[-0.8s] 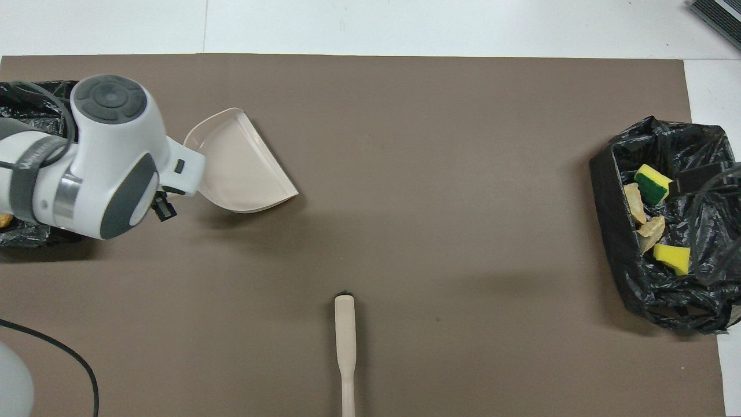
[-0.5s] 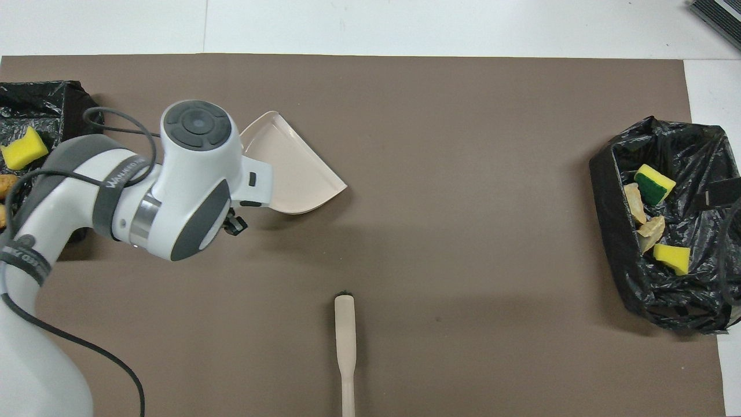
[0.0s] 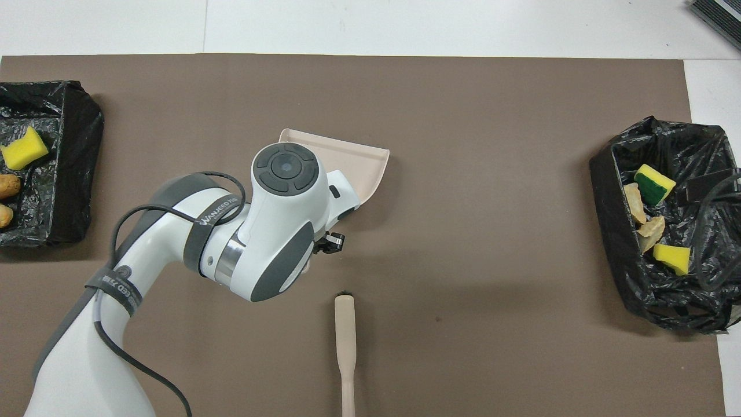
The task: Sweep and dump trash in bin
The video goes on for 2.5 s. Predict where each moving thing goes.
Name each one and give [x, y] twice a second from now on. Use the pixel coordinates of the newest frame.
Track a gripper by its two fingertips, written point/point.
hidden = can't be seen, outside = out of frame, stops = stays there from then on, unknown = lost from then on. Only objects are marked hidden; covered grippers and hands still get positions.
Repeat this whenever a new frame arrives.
beige dustpan: [329, 189] [339, 206] stops
robot's left gripper: [315, 247]/[300, 243] [344, 262]/[328, 261] [343, 249]/[304, 249] [246, 229]/[199, 227] [149, 243]/[95, 236] [75, 210]/[11, 202]
robot's right gripper: outside/[684, 198] outside/[682, 197] [726, 194]/[663, 188] [717, 193]/[653, 189] stops

